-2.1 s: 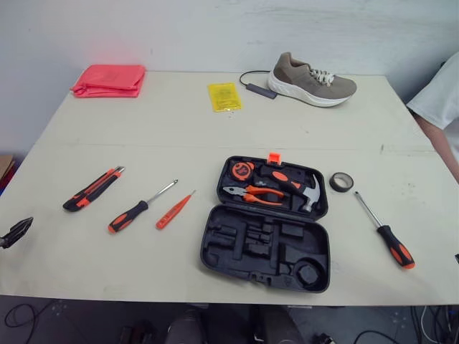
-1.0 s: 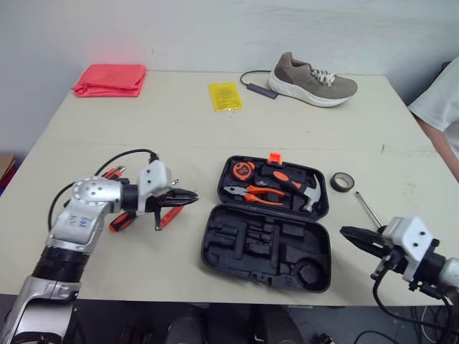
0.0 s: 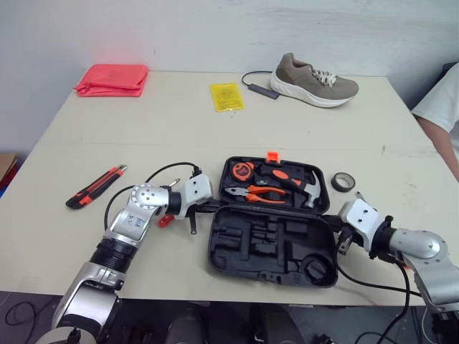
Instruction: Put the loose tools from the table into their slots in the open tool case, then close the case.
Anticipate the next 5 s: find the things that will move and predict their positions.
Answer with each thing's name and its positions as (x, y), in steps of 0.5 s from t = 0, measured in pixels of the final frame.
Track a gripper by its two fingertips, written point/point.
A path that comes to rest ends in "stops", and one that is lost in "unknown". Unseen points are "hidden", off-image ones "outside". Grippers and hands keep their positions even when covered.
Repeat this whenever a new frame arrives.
black tool case: (273, 222) (262, 225) (257, 227) (257, 227) (256, 228) (256, 228) (256, 228) (256, 228) (259, 227) stops
black and orange screwdriver: (140, 209) (136, 210) (134, 210) (134, 210) (134, 210) (134, 210) (134, 210) (134, 210) (157, 193) (185, 192) (210, 206)
left gripper: (227, 204)/(227, 208) (215, 211)/(214, 216) outside outside outside (11, 201)/(42, 216) (108, 201)/(126, 224) (119, 205)/(134, 226) (147, 195)/(151, 207) (176, 192)/(178, 205) (203, 204)/(203, 216)
right gripper: (320, 219)/(321, 216) (307, 220)/(308, 216) outside outside outside (422, 249)/(456, 222) (338, 239)/(362, 199) (305, 248)/(324, 201) (319, 254)/(339, 213) (327, 258)/(348, 219) (327, 258)/(349, 219)

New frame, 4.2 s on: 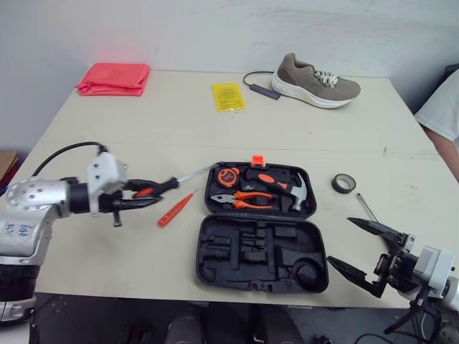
black and orange screwdriver: (169, 184) (195, 198) (220, 212) (246, 226) (245, 222) (245, 221) (247, 221) (249, 222) (248, 223) (244, 223) (241, 224)
left gripper: (160, 184)/(163, 198) (187, 197)/(188, 209) (213, 209)/(213, 220) (240, 222)/(239, 231) (240, 218)/(239, 227) (247, 214)/(246, 222) (253, 217)/(252, 223) (258, 222)/(257, 226) (240, 214)/(242, 222) (107, 197)/(120, 214) (21, 206)/(44, 223)
right gripper: (327, 257)/(347, 219) (327, 258)/(348, 219) (328, 258)/(350, 219) (328, 259)/(351, 219) (327, 260)/(350, 222) (326, 261)/(349, 222) (327, 260)/(350, 222) (328, 259)/(352, 222) (348, 257)/(378, 222) (397, 259)/(438, 229) outside

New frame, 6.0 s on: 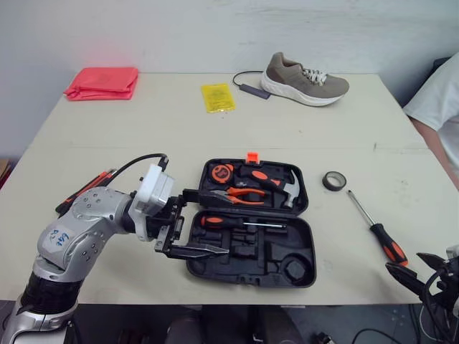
black and orange screwdriver: (380, 231) (386, 232) (391, 233) (397, 234) (348, 235) (300, 235) (272, 235) (273, 234) (271, 234) stops
left gripper: (233, 201)/(229, 252) (236, 204)/(230, 255) (239, 208)/(232, 258) (242, 211)/(234, 262) (222, 213)/(217, 261) (203, 216)/(200, 261) (193, 217)/(191, 260) (195, 215)/(193, 258) (195, 215)/(194, 258) (196, 215)/(195, 258) (199, 214)/(198, 258)
right gripper: (386, 264)/(417, 254) (390, 261)/(416, 252) (394, 258)/(415, 250) (398, 256)/(414, 249) (356, 252)/(366, 241) (314, 248)/(317, 233) (288, 246)/(289, 228) (288, 247)/(289, 227) (289, 249)/(292, 221) (284, 246)/(289, 217) (263, 233)/(263, 229)

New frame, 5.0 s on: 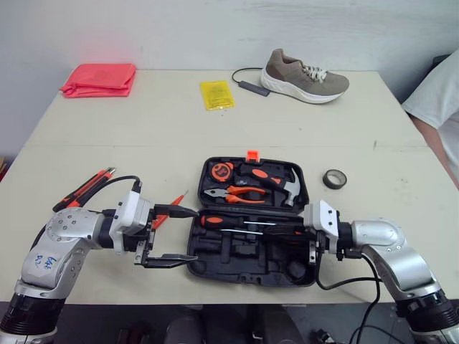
black tool case: (252, 222) (249, 222) (246, 226) (245, 228) (245, 228) (245, 228) (245, 228) (247, 228) stops
black and orange screwdriver: (268, 234) (264, 234) (261, 239) (260, 242) (260, 242) (260, 242) (260, 242) (262, 242) stops
orange voltage tester pen: (167, 211) (163, 214) (163, 214) (163, 214) (163, 214) (163, 214) (163, 214) (167, 212) (174, 210) (194, 224) (213, 237)
left gripper: (199, 214)/(198, 258) (199, 214)/(198, 257) (186, 206)/(189, 246) (94, 209)/(112, 236) (15, 219)/(43, 238) (67, 204)/(93, 224) (133, 203)/(156, 222) (155, 210)/(172, 224) (170, 209)/(178, 214) (190, 220)/(192, 227) (209, 231)/(206, 240)
right gripper: (263, 233)/(263, 229) (258, 232)/(258, 228) (260, 230)/(261, 225) (334, 246)/(351, 224) (411, 258)/(439, 228) (383, 240)/(411, 209) (328, 236)/(350, 198) (310, 243)/(330, 203) (308, 247)/(328, 208) (313, 253)/(333, 214) (318, 259)/(338, 220)

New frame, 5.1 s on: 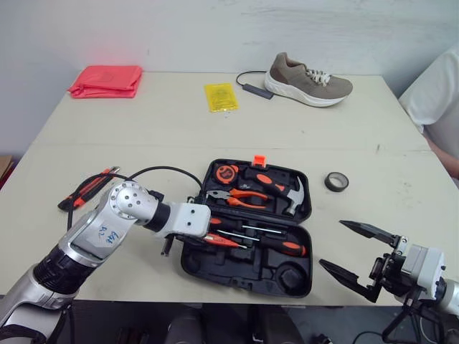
orange and black utility knife: (89, 189) (89, 189) (89, 189) (89, 189) (89, 189) (89, 189) (89, 189) (86, 191) (82, 193) (79, 196) (77, 197)
left gripper: (213, 234)/(209, 243) (216, 235)/(212, 244) (220, 236)/(216, 246) (222, 236)/(218, 247) (222, 236)/(217, 249) (221, 214)/(215, 243) (225, 230)/(222, 240) (166, 233)/(171, 240) (90, 229)/(105, 241) (15, 226)/(39, 242) (27, 207)/(52, 223)
right gripper: (319, 260)/(339, 221) (319, 260)/(340, 221) (319, 260)/(340, 221) (320, 261)/(340, 222) (320, 265)/(341, 226) (321, 267)/(341, 228) (320, 264)/(340, 226) (348, 265)/(371, 229) (384, 267)/(411, 234) (420, 268)/(450, 239) (388, 258)/(418, 226)

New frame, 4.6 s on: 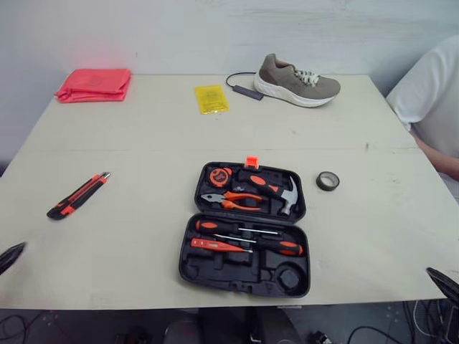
orange and black utility knife: (78, 196) (76, 197) (75, 197) (98, 192) (122, 187) (158, 199) (213, 253) (223, 264) (230, 267) stops
left gripper: (0, 226)/(26, 242) (34, 203)/(58, 219) (67, 180)/(91, 195) (94, 179)/(112, 194) (121, 178)/(132, 194) (159, 192)/(163, 210) (214, 244)/(209, 266) (223, 256)/(219, 276) (233, 254)/(228, 276) (241, 246)/(232, 271) (237, 262)/(236, 267)
right gripper: (427, 269)/(458, 240) (378, 255)/(408, 223) (330, 242)/(358, 206) (327, 244)/(353, 208) (324, 247)/(348, 210) (321, 253)/(343, 214) (321, 279)/(339, 235) (325, 301)/(339, 253) (327, 299)/(343, 252) (327, 294)/(343, 249) (328, 292)/(345, 249)

